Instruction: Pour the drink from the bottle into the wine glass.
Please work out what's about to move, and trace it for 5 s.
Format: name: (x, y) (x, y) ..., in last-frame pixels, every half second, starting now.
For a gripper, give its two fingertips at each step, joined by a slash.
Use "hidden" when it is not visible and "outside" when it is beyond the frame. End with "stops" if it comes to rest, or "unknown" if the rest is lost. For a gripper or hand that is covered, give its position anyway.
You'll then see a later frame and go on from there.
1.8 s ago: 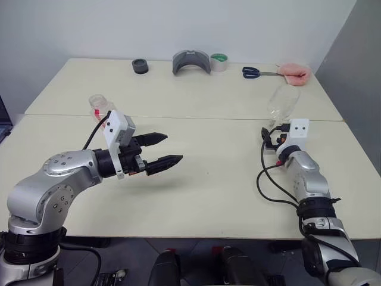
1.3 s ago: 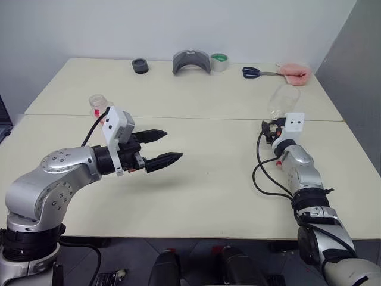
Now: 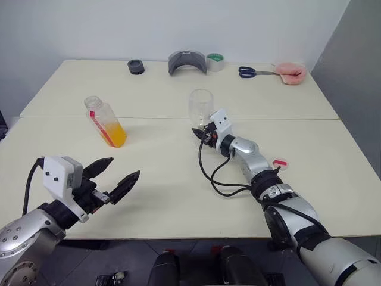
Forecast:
clear bottle of orange drink: (109, 121) (109, 121) (109, 121) (109, 121) (109, 121) (109, 121) (109, 121) (110, 121) (119, 114) (145, 89) (166, 82)
left gripper: (114, 159)/(141, 171) (107, 154)/(134, 164) (90, 147)/(119, 151) (64, 135)/(94, 135) (77, 124)/(104, 126) (88, 114)/(114, 119) (94, 108)/(120, 115) (100, 109)/(127, 113) (110, 101)/(130, 104) (139, 79)/(160, 85) (163, 73)/(181, 81)
right gripper: (192, 128)/(205, 122) (204, 142)/(218, 127) (218, 155)/(227, 132) (215, 147)/(223, 123) (216, 146)/(225, 119) (217, 145)/(226, 117) (219, 143)/(228, 115) (219, 139)/(230, 112) (217, 137)/(230, 111) (219, 129)/(236, 105) (220, 120)/(240, 98)

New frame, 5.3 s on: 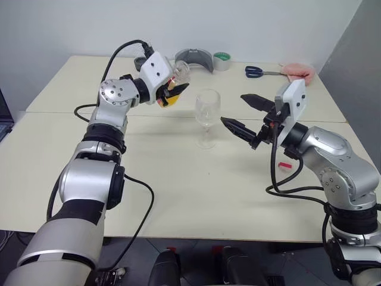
clear bottle of orange drink: (174, 84) (180, 85) (184, 84) (184, 82) (183, 78) (182, 75) (182, 71) (183, 68) (183, 66) (183, 64) (183, 61)
left gripper: (171, 75)/(189, 83) (180, 77)/(197, 88) (188, 75)/(198, 91) (194, 72)/(195, 92) (197, 69)/(191, 89) (196, 66)/(188, 85) (195, 63)/(185, 81) (195, 61)/(184, 79) (196, 58)/(184, 76) (196, 57)/(184, 74) (196, 56)/(183, 72)

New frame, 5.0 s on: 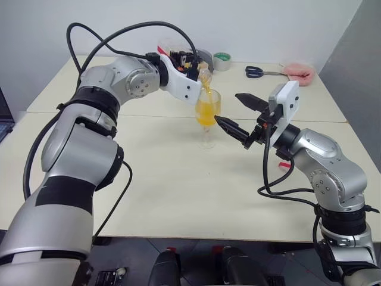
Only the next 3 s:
clear bottle of orange drink: (183, 61) (183, 61) (187, 67) (182, 49) (126, 86) (132, 109) (135, 116)
left gripper: (196, 56)/(183, 72) (196, 56)/(183, 72) (198, 54)/(192, 76) (182, 38)/(200, 48) (116, 73)/(135, 73) (119, 96)/(140, 96) (119, 108)/(146, 110)
right gripper: (214, 116)/(235, 95) (214, 116)/(235, 95) (214, 116)/(235, 95) (214, 117)/(234, 95) (220, 166)/(228, 133) (217, 162)/(227, 132) (219, 161)/(229, 135)

